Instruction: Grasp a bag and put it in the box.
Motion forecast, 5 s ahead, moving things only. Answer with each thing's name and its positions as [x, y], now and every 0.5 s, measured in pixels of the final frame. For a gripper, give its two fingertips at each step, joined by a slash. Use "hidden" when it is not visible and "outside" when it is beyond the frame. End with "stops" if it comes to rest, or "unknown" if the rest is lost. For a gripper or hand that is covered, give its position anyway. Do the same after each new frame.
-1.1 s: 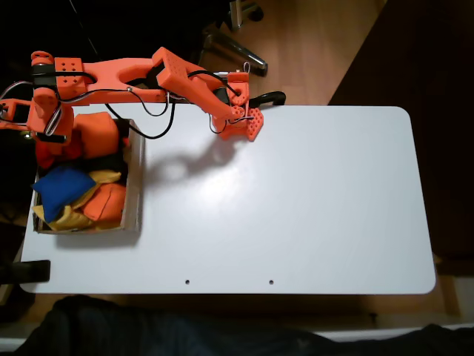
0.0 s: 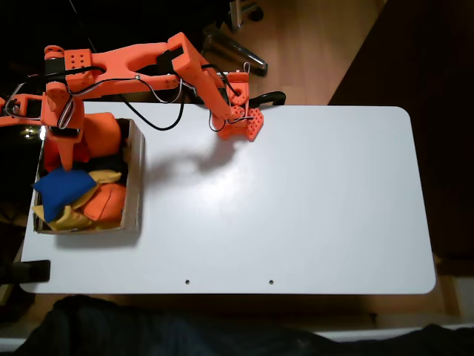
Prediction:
gripper: [75, 139]/[71, 171] [65, 139]/[55, 181] [54, 135]/[39, 183] [42, 130]/[23, 180] [32, 130]/outside [21, 125]/outside [39, 124]/outside [66, 130]/[1, 138] [94, 143]/[40, 140] [125, 157]/[90, 155] [153, 184]/[133, 186]

